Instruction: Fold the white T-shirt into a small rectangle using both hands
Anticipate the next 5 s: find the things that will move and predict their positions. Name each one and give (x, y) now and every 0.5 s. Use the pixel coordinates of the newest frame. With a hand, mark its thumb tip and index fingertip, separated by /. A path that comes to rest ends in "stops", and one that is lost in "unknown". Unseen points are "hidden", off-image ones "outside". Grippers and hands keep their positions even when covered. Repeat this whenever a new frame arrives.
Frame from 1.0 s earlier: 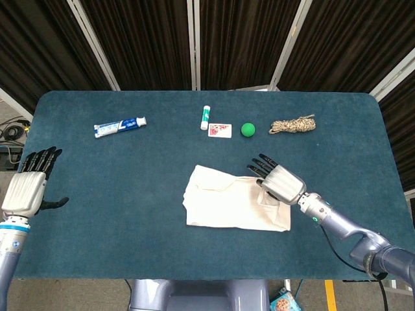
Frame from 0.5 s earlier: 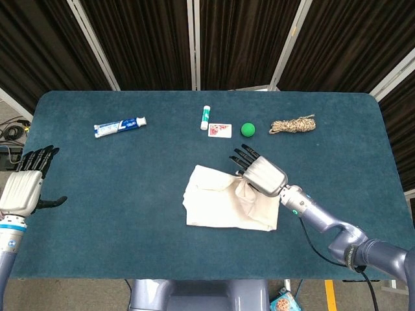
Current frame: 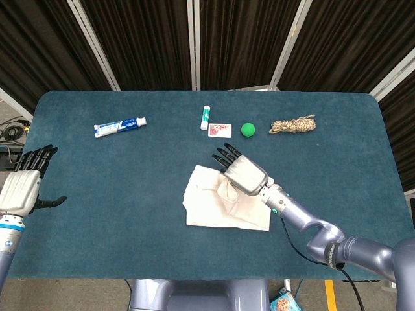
right robot hand: (221, 172)/(212, 155) (206, 172)/(197, 155) (190, 179)/(181, 163) (181, 183)/(172, 168) (180, 184)/(166, 169) (193, 175)/(179, 159) (203, 179)/(189, 163) (195, 171)/(182, 154) (185, 164)/(172, 146) stops

